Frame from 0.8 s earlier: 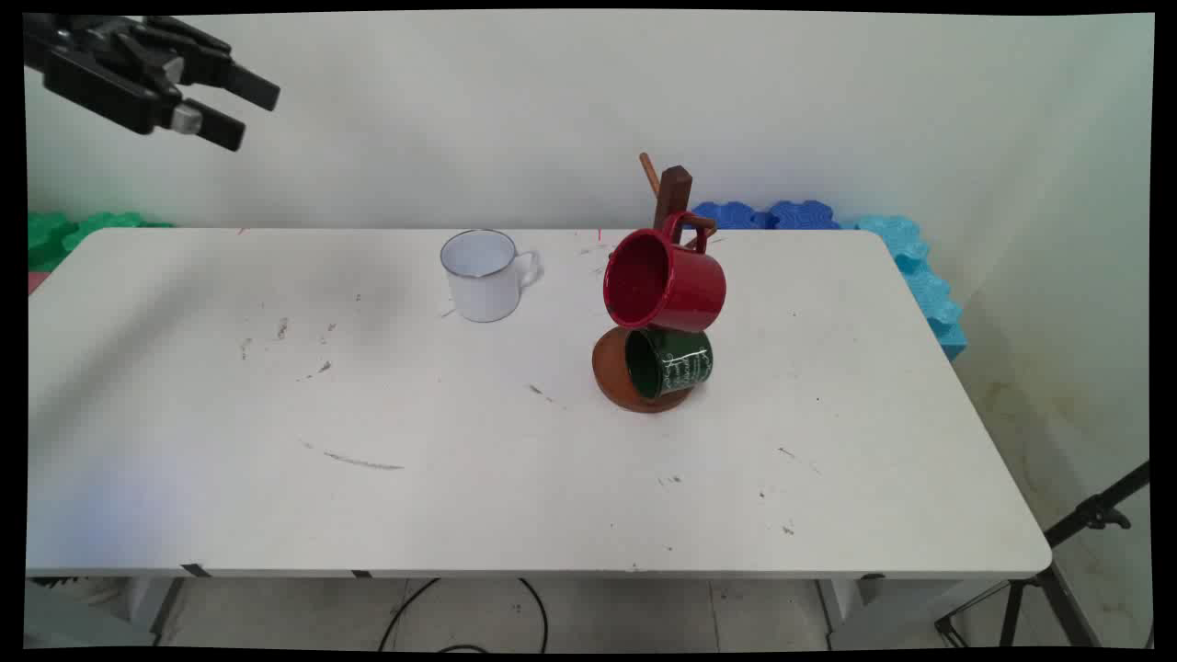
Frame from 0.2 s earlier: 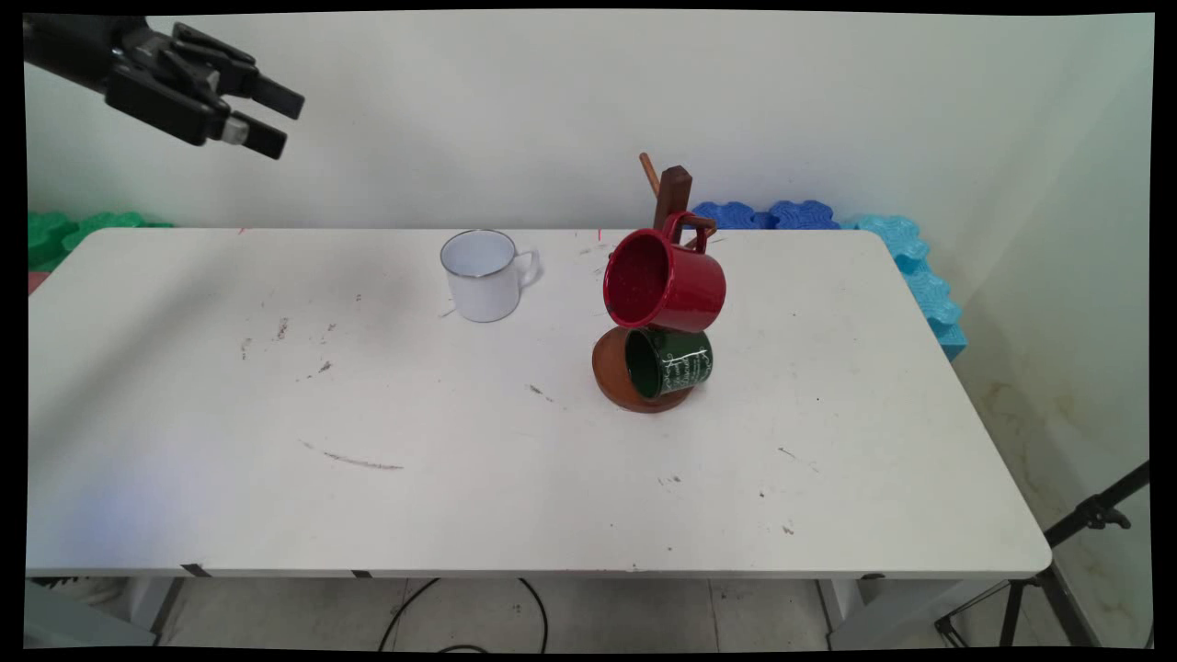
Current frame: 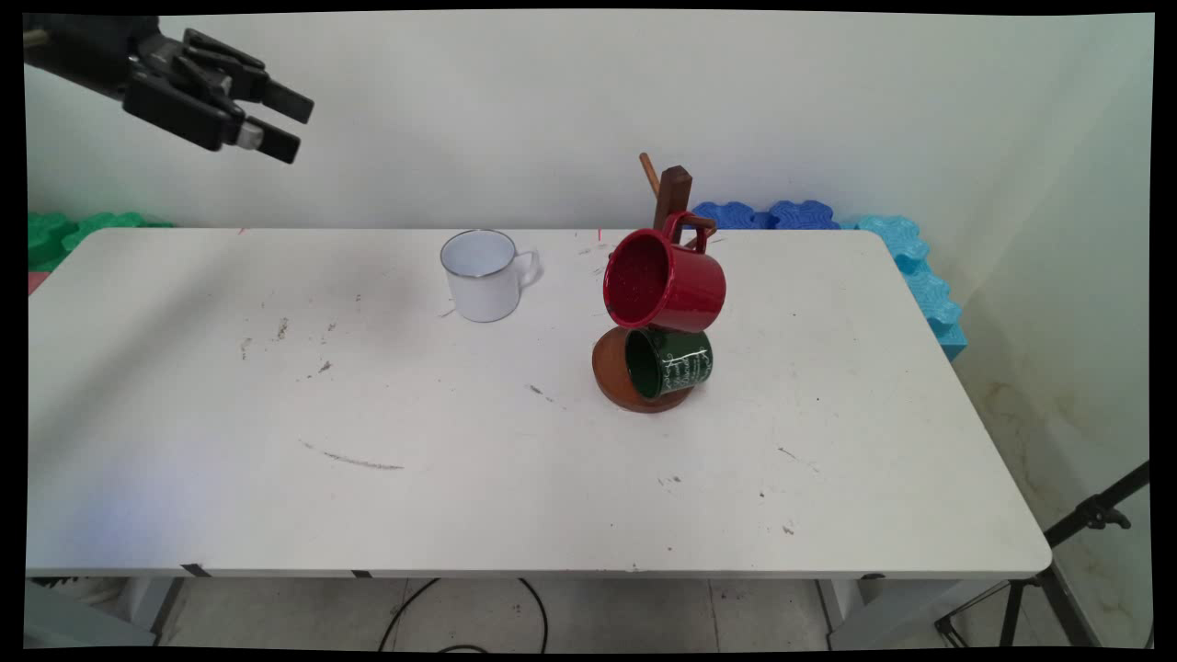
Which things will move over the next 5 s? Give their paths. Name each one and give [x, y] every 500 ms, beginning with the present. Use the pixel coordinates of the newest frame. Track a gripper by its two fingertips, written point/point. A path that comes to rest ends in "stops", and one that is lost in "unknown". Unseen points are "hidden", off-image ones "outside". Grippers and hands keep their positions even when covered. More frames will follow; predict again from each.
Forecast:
robot gripper: [296, 149]/[311, 110] [336, 156]/[342, 116] [357, 158]/[361, 120] [374, 156]/[373, 118] [391, 153]/[386, 116] [411, 150]/[401, 114] [480, 140]/[460, 110] [568, 213]/[531, 178] [638, 283]/[592, 243] [681, 311]/[632, 272] [704, 323]/[655, 284]

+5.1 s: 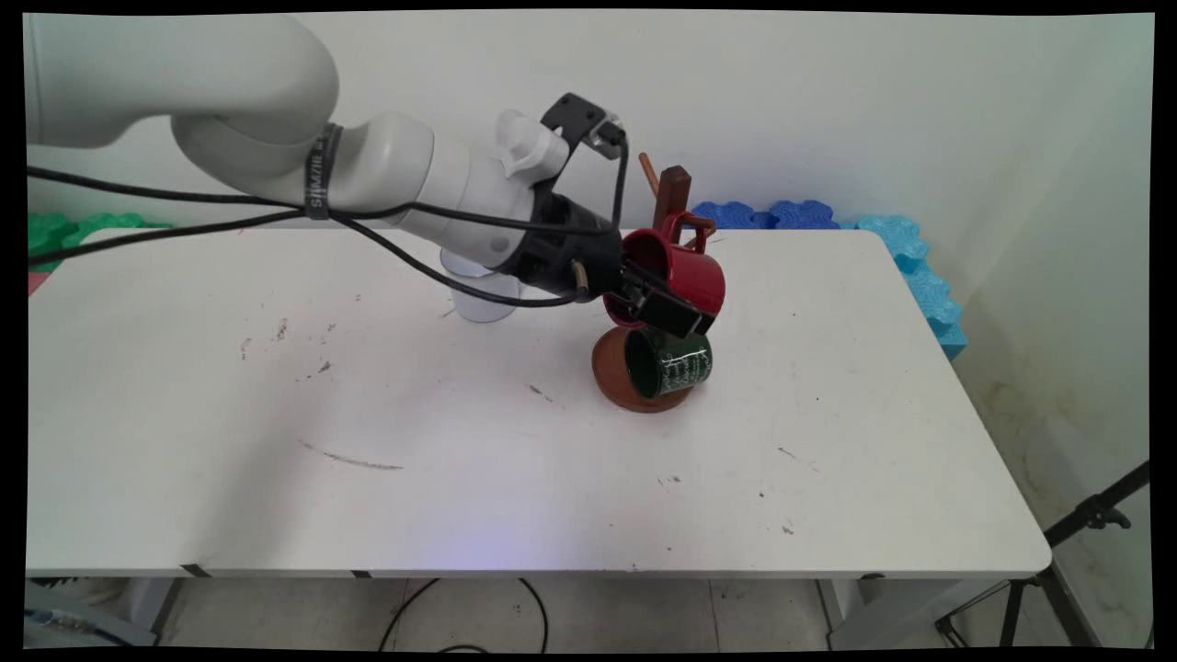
red mug: [666, 278] [662, 276] [668, 266] [678, 258] [634, 252] [546, 250] [447, 250] [406, 277] [431, 307] [460, 325] [485, 340]
robot gripper: [708, 324]/[658, 285] [701, 313]/[684, 299] [706, 301]/[692, 290] [721, 295]/[705, 283] [674, 293]/[660, 280] [574, 294]/[568, 281] [462, 297]/[463, 285] [414, 323]/[419, 310] [435, 347]/[438, 336] [461, 363]/[463, 352] [484, 375]/[484, 364]

